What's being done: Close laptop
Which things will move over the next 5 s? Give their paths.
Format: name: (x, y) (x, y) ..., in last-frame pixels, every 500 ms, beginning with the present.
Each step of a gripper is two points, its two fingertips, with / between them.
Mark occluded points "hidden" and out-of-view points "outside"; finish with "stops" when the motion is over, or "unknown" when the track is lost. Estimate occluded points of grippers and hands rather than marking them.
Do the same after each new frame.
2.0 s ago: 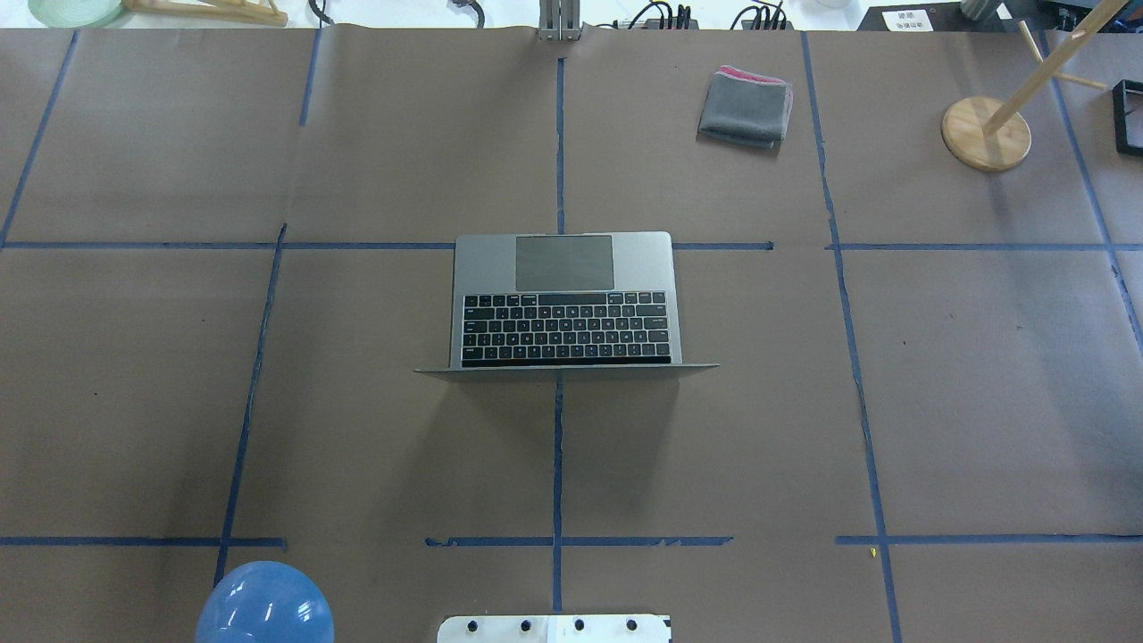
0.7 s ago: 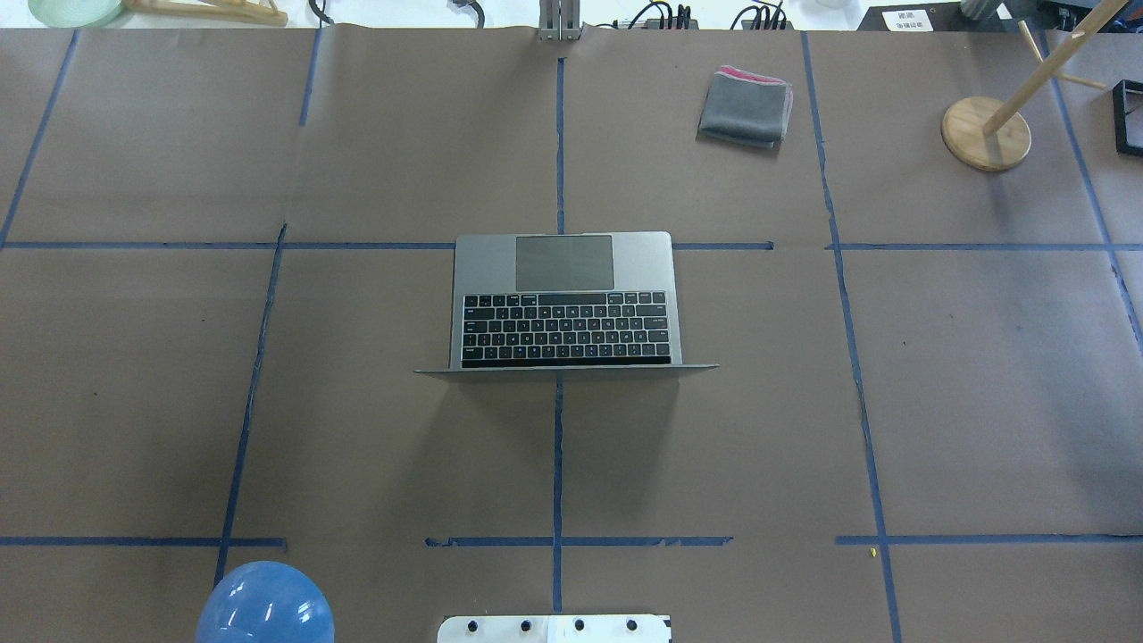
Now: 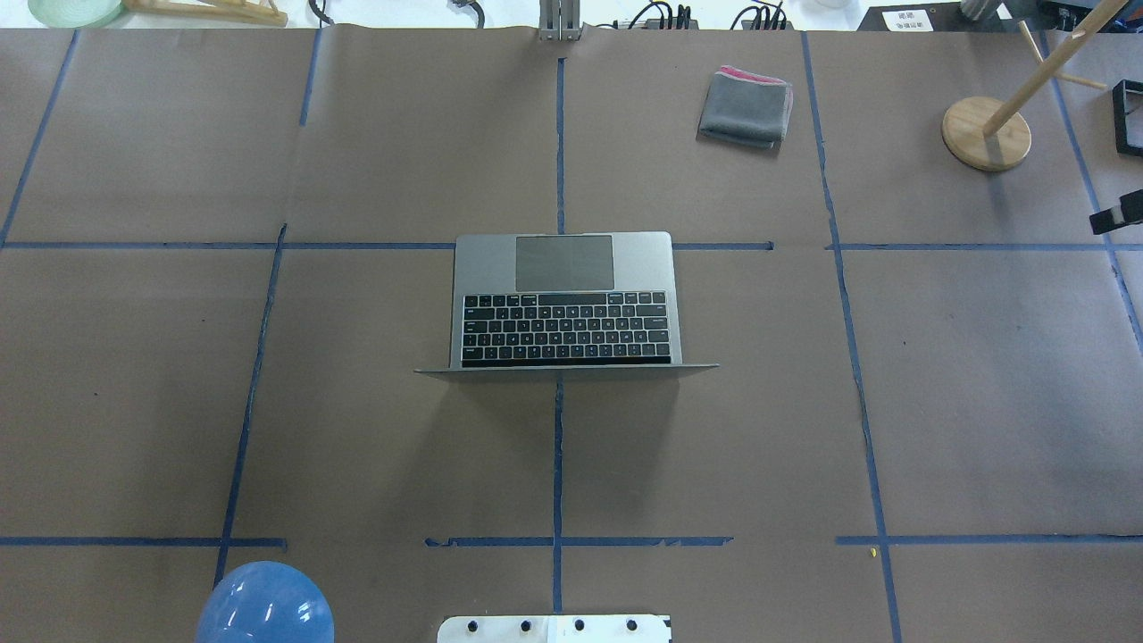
robot's left gripper: outside (28, 261)/(81, 267) (190, 361)/(231, 369) (281, 425)/(323, 428) (350, 462)/(396, 462) (386, 478)/(431, 480) (431, 455)/(438, 455) (443, 435)/(443, 435) (445, 434)/(445, 434) (448, 421)/(448, 421) (446, 398)/(447, 398)
robot's right gripper: (1098, 225)/outside (945, 271)/(994, 273) (863, 335)/(904, 338) (841, 417)/(873, 419) (805, 473)/(836, 471) (752, 496)/(778, 491) (730, 461)/(732, 460) (711, 431)/(711, 431) (682, 414)/(682, 414) (682, 402)/(682, 402) (691, 374)/(691, 374)

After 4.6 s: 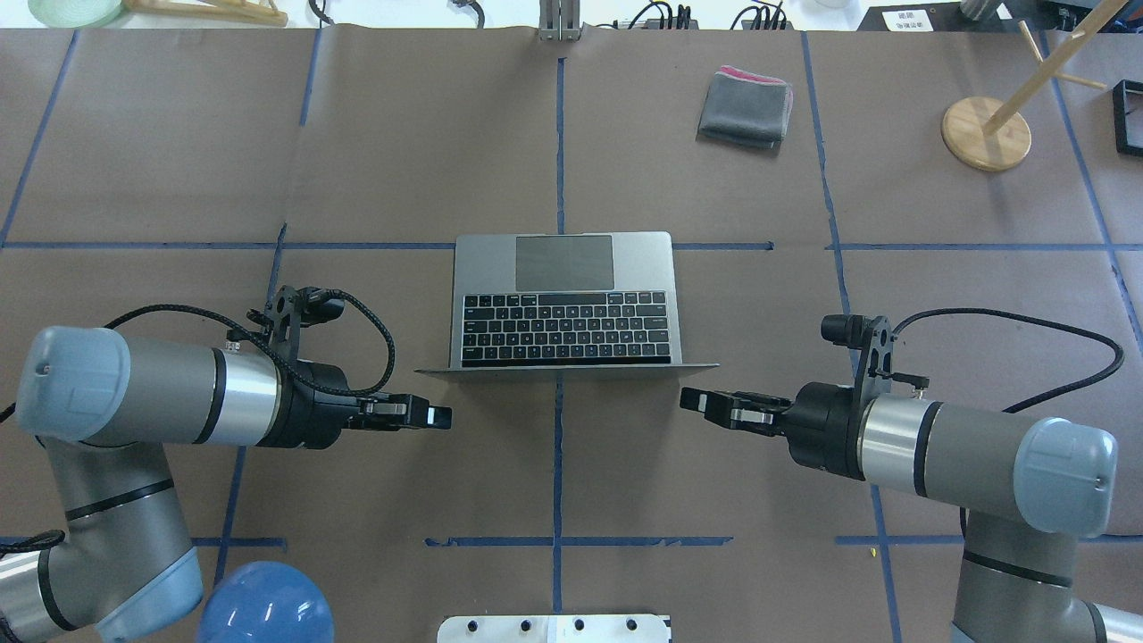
robot's left gripper: (448, 418)/(448, 418) (446, 393)/(447, 393) (449, 355)/(450, 355) (448, 323)/(448, 323) (455, 306)/(455, 306) (457, 289)/(458, 289) (460, 276)/(460, 276) (461, 273)/(463, 273) (439, 277)/(465, 270) (337, 255)/(397, 245) (168, 211)/(239, 225)
robot's right gripper: (683, 398)/(683, 398) (691, 370)/(691, 370) (682, 345)/(682, 345) (674, 306)/(674, 306) (674, 276)/(674, 276) (668, 255)/(668, 255) (667, 255)/(667, 255) (668, 253)/(668, 253) (688, 234)/(719, 245) (758, 202)/(817, 214) (901, 199)/(962, 192)

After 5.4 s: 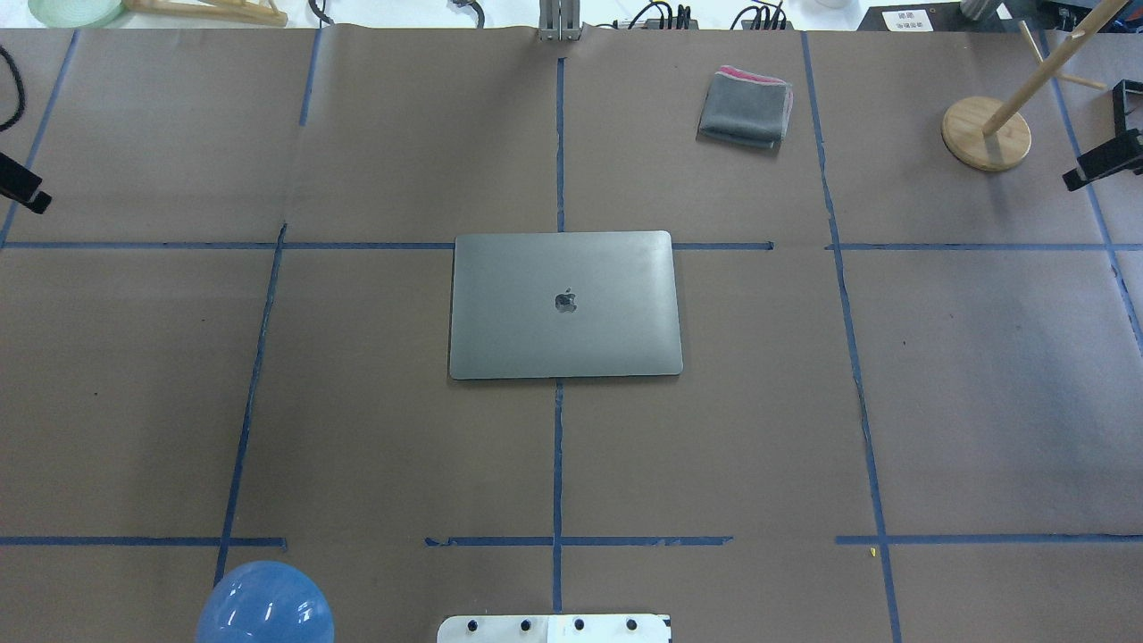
robot's left gripper: outside/(41, 209) outside outside outside outside outside stops
robot's right gripper: (1069, 185)/(1129, 169) outside outside stops

